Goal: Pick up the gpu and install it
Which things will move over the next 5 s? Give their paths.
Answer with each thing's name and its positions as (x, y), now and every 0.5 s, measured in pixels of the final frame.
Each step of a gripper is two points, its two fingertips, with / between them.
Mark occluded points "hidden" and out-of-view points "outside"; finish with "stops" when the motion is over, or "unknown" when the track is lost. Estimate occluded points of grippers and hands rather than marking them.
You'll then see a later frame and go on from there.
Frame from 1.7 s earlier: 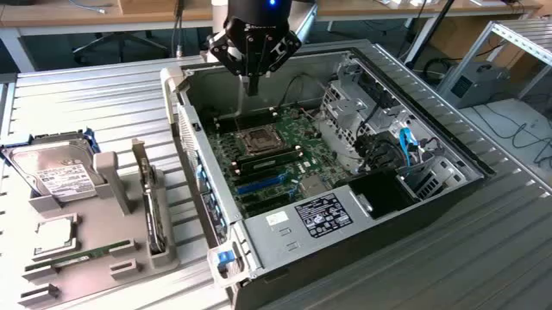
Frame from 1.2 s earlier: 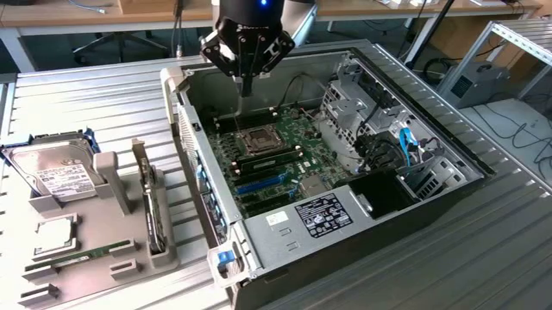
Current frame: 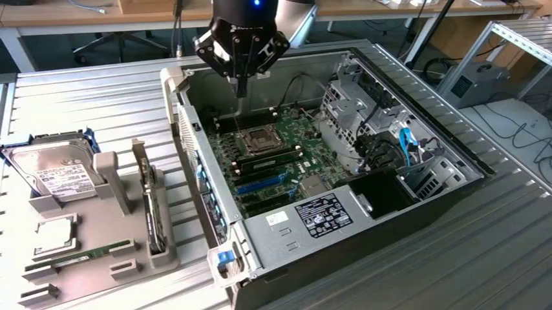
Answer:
gripper: (241, 93)/(241, 93) (239, 94)/(238, 94) (238, 94)/(237, 94) (237, 94)/(236, 94) (236, 94)/(235, 94) (234, 95)/(234, 95) (233, 95)/(232, 95) (231, 95)/(231, 95) stops

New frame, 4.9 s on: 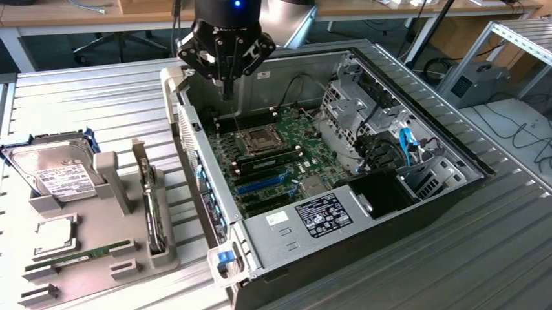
gripper: (228, 96)/(227, 96) (227, 96)/(226, 96) (226, 96)/(226, 96) (225, 96)/(225, 97) (224, 97)/(223, 97) (222, 97)/(222, 97) (221, 97)/(221, 97) (220, 98)/(219, 98) stops

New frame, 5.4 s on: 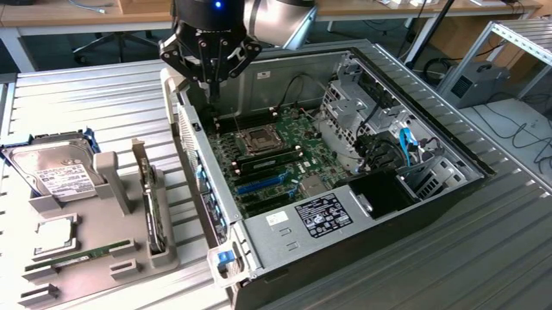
gripper: (215, 99)/(214, 99) (213, 99)/(213, 99) (212, 99)/(212, 99) (211, 99)/(210, 99) (209, 100)/(209, 100) (208, 100)/(207, 100) (206, 100)/(206, 100) (204, 101)/(204, 101) (202, 101)/(202, 101) stops

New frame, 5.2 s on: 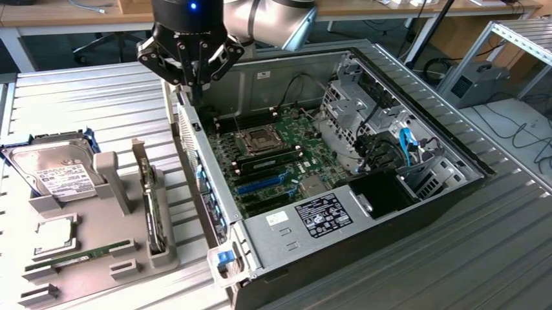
gripper: (198, 102)/(198, 102) (197, 102)/(197, 102) (195, 102)/(195, 102) (193, 103)/(193, 103) (192, 103)/(191, 103) (190, 103)/(190, 103) (189, 104)/(188, 104) (187, 104)/(186, 104) (185, 104)/(184, 104) stops

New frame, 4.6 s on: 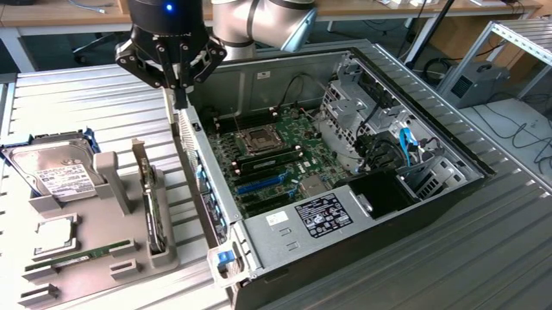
gripper: (183, 105)/(182, 105) (181, 105)/(180, 105) (179, 105)/(179, 106) (177, 106)/(177, 106) (175, 106)/(175, 106) (174, 106)/(173, 107) (172, 107)/(171, 107) (169, 107)/(169, 107) (167, 108)/(167, 108) (165, 108)/(164, 108) (161, 109)/(161, 109)

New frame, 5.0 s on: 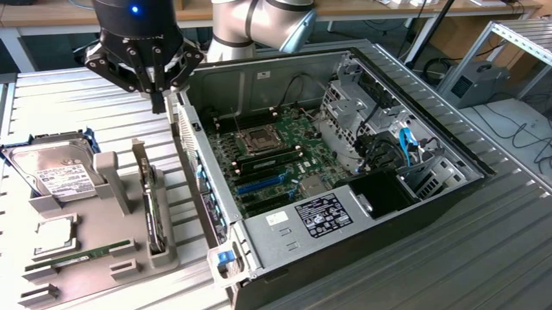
gripper: (161, 109)/(161, 109) (159, 110)/(158, 110) (156, 110)/(155, 110) (154, 110)/(154, 111) (154, 110)/(154, 111) (155, 113)/(154, 113) (155, 114)/(154, 114) (155, 116)/(155, 116) stops

